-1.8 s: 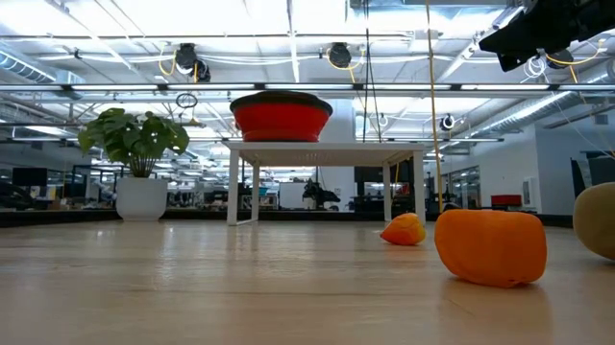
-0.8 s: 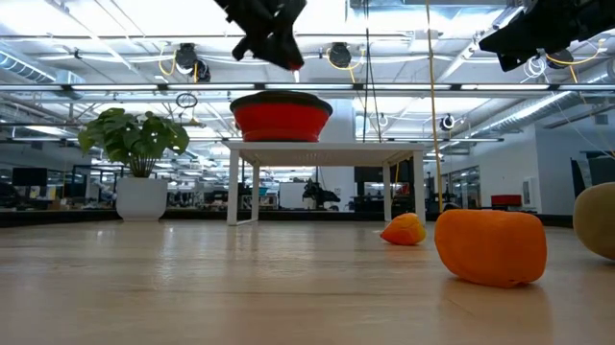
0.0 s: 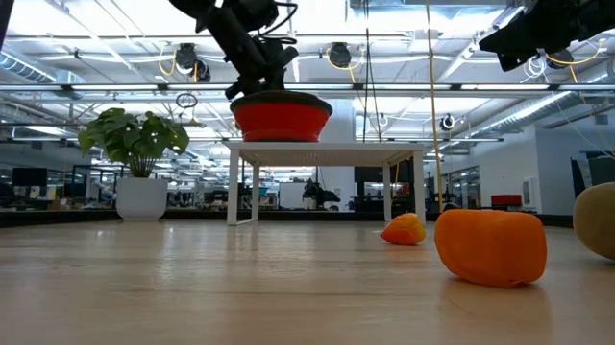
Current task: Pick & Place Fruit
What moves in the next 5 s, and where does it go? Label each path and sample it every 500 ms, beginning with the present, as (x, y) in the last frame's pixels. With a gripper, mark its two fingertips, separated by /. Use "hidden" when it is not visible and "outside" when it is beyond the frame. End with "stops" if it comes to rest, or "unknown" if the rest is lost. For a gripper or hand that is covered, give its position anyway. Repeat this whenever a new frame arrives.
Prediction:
robot's left gripper: (281, 113)/(288, 110) (276, 117)/(284, 114) (276, 117)/(284, 114) (277, 117)/(289, 111) (284, 99)/(299, 89) (286, 84)/(301, 68) (289, 34)/(301, 11) (287, 27)/(297, 0) (283, 22)/outside (254, 8)/outside (191, 23)/outside
robot's right gripper: (480, 48)/(480, 48) (480, 48)/(480, 48) (480, 48)/(480, 48) (480, 48)/(480, 48) (480, 48)/(480, 48) (480, 48)/(480, 48) (480, 48)/(480, 48) (480, 48)/(480, 48) (480, 48)/(479, 49) (462, 44)/(461, 44) (434, 44)/(434, 45)

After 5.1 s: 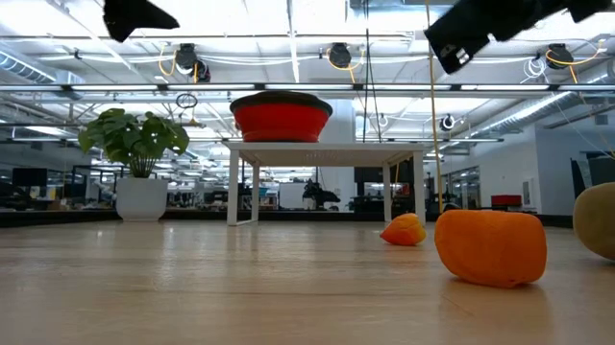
robot's left gripper: (182, 25)/outside (154, 40)/(141, 9) (140, 56)/(124, 28) (134, 72)/(118, 45) stops
robot's right gripper: (428, 35)/(427, 35) (436, 5)/(435, 6) outside outside outside outside outside outside outside (613, 164)/outside (613, 167)/outside

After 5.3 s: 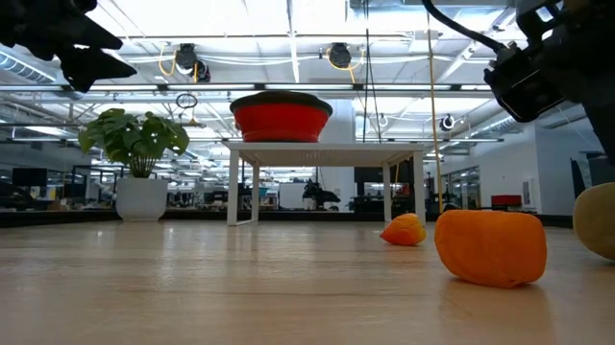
brown plush kiwi: (609, 221) (610, 221) (613, 220) (604, 203) (501, 116) (350, 22) (320, 20) (318, 14) (317, 7) (317, 3) (317, 2)
robot's left gripper: (136, 73)/(122, 47) (138, 73)/(125, 49) (138, 73)/(125, 49) (138, 73)/(125, 49) (138, 73)/(125, 49) (138, 72)/(126, 46) (144, 55)/(132, 25) (152, 0)/outside outside outside outside
robot's right gripper: outside outside outside outside (461, 87)/(483, 141) outside/(325, 30) (316, 16)/(317, 44) outside/(317, 17) outside outside outside

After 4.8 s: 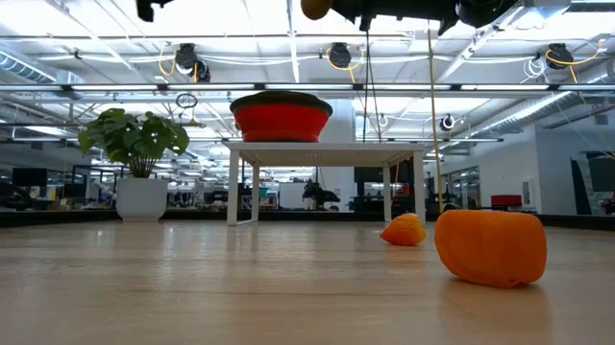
brown plush kiwi: (317, 2) hidden hidden hidden hidden hidden hidden hidden hidden hidden (301, 50)
robot's left gripper: outside outside outside outside outside outside outside outside outside outside (297, 61)/(305, 48)

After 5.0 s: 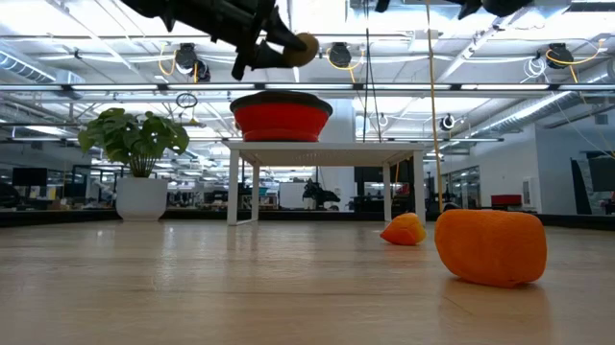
brown plush kiwi: (301, 50) (292, 62) (284, 80) (280, 94) hidden hidden hidden hidden hidden hidden hidden
robot's left gripper: (297, 61)/(305, 48) (288, 73)/(297, 62) (278, 86)/(288, 78) (286, 108)/(296, 103) (280, 115)/(290, 111) (283, 120)/(295, 114) (283, 120)/(296, 114) (285, 120)/(302, 109) (262, 82)/(279, 66) (245, 58)/(254, 45) (226, 54)/(228, 41)
robot's right gripper: outside outside outside/(406, 19) outside/(406, 20) outside/(406, 20) outside/(406, 20) outside/(406, 20) outside/(406, 20) outside/(406, 19) outside/(408, 1) outside

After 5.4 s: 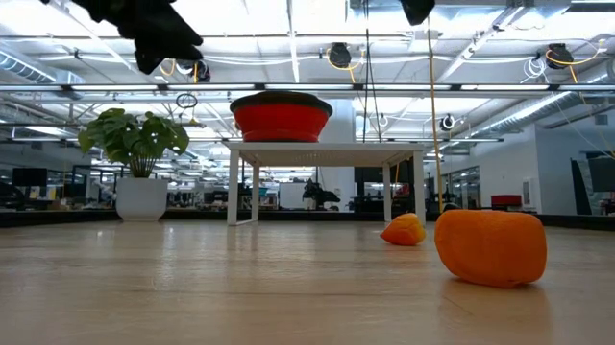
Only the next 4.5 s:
small orange-yellow toy fruit: (404, 230) (404, 230) (404, 230) (404, 230) (404, 230) (404, 230) (404, 230) (398, 221) (328, 80) (304, 0)
robot's left gripper: (204, 56)/(203, 44) (185, 59)/(180, 47) (180, 55)/(174, 43) (167, 83)/(163, 73) (171, 71)/(170, 70) (170, 74)/(169, 73) (157, 74)/(157, 74) (157, 75)/(157, 75) (157, 76)/(156, 75) (163, 60)/(162, 58)
robot's right gripper: outside outside/(357, 21) (396, 73)/(382, 98) (400, 105)/(389, 123) (395, 157)/(384, 168) (404, 214)/(392, 215) (408, 248)/(398, 241) (386, 228)/(382, 227) (321, 79)/(321, 88) outside

